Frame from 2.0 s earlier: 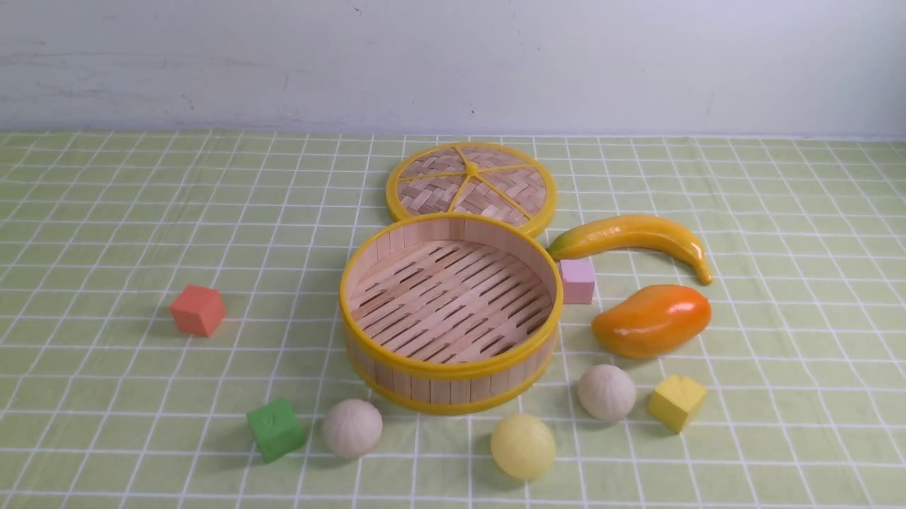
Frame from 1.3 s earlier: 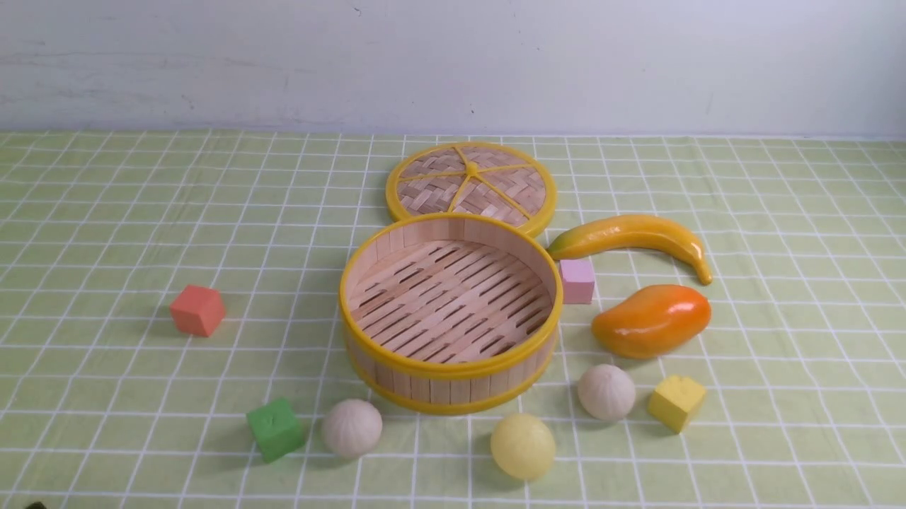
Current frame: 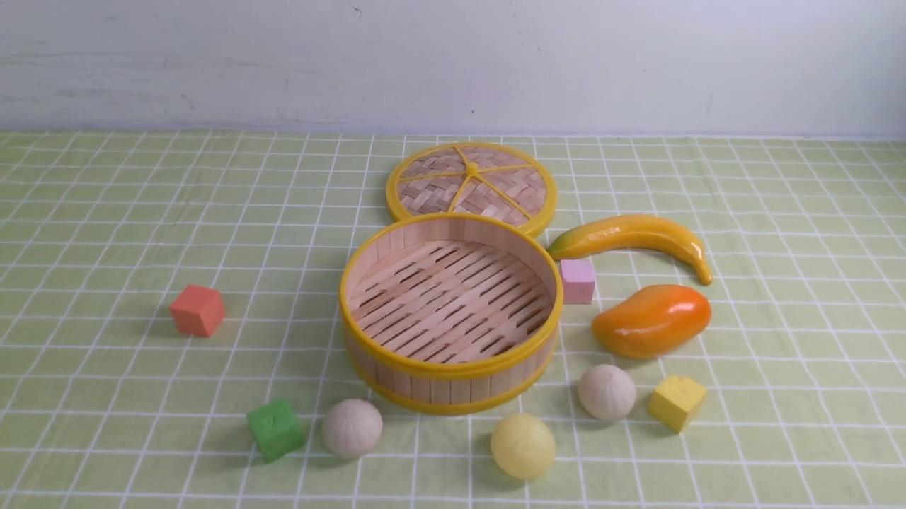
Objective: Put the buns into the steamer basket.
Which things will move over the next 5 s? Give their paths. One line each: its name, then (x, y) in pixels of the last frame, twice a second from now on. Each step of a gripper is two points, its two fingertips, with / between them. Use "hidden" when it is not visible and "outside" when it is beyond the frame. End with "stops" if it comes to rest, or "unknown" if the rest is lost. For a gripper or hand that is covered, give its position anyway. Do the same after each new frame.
white bun: (353, 427) (353, 427) (353, 427) (353, 427) (353, 427) (353, 427) (352, 428) (350, 430) (358, 410) (379, 357) (397, 314)
robot's left gripper: outside outside/(21, 278) (16, 271)/(53, 256) (189, 359)/(224, 356) (324, 403)/(353, 414) (327, 402)/(362, 421) (342, 390)/(381, 409) (345, 411)/(378, 428) (352, 425)/(352, 426) (379, 274)/(379, 274) (406, 301)/(409, 303)

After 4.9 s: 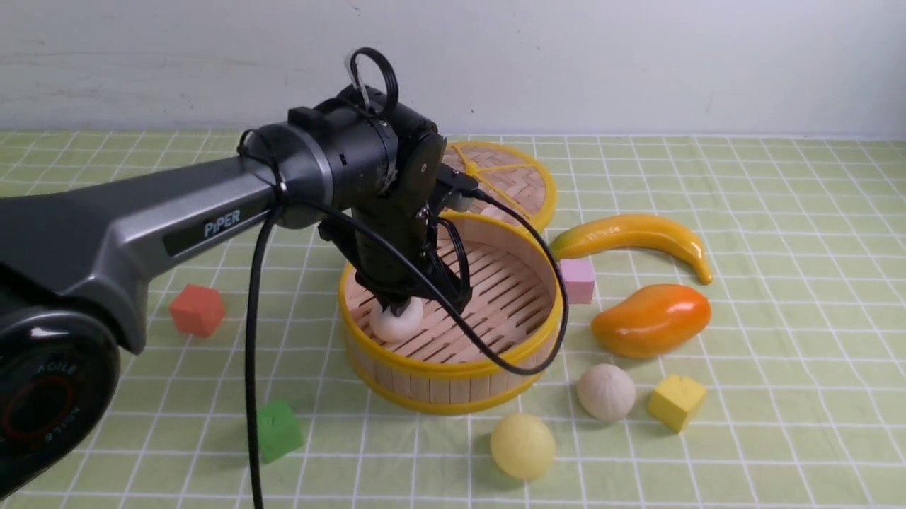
robot's left gripper: (404, 306)/(406, 307) (376, 300)/(422, 318) (341, 207)/(388, 215) (177, 330)/(177, 330) (124, 404)/(124, 404) (109, 189)/(109, 189) outside outside outside stops

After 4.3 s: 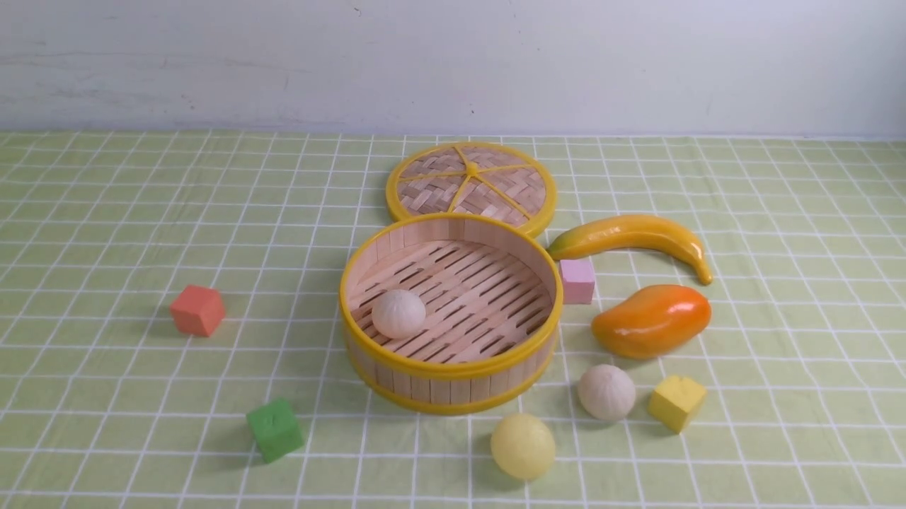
robot's right gripper: outside outside outside outside outside (818, 298)/(846, 299) (684, 359)/(699, 350) (578, 428)/(600, 405) (516, 445)/(540, 433) (520, 431)/(544, 423) (512, 445)/(531, 440)

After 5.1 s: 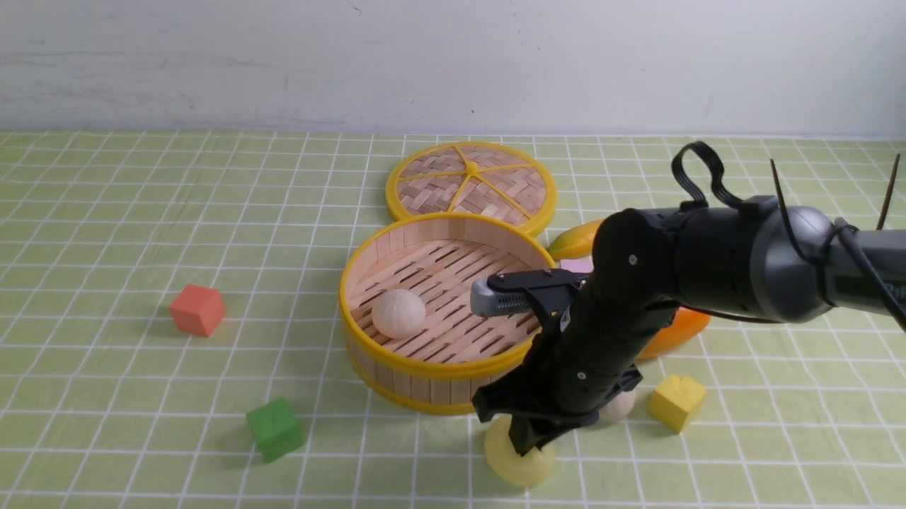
yellow bun: (520, 451) (520, 451) (534, 444) (495, 352) (473, 303) (475, 322) stops
robot's right gripper: (515, 445)/(528, 441) (521, 442)/(523, 442) (533, 432)/(535, 431) (493, 318)/(495, 318) (472, 306)/(474, 306) (462, 324)/(481, 319) (458, 335)/(497, 325) (448, 300)/(495, 288) (496, 272)/(550, 250) (610, 341)/(647, 322) (597, 368)/(620, 356)

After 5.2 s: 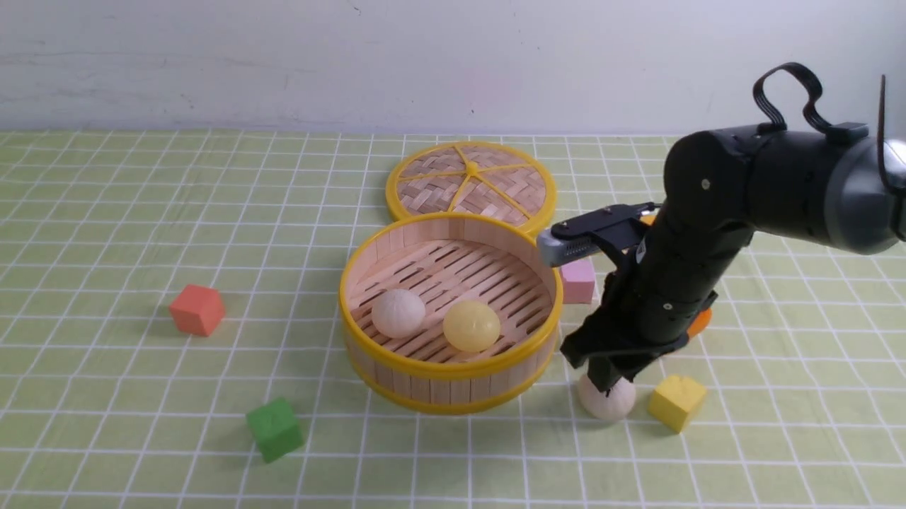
white bun: (606, 392) (606, 392) (616, 375) (585, 288) (509, 217) (486, 250) (480, 264) stops
robot's right gripper: (595, 382)/(618, 370) (593, 380)/(616, 369) (607, 383)/(610, 381) (606, 277)/(608, 276) (493, 220)/(495, 220) (486, 257)/(507, 255) (528, 204)/(561, 201) (680, 219)/(680, 219) (804, 371)/(804, 371) outside outside

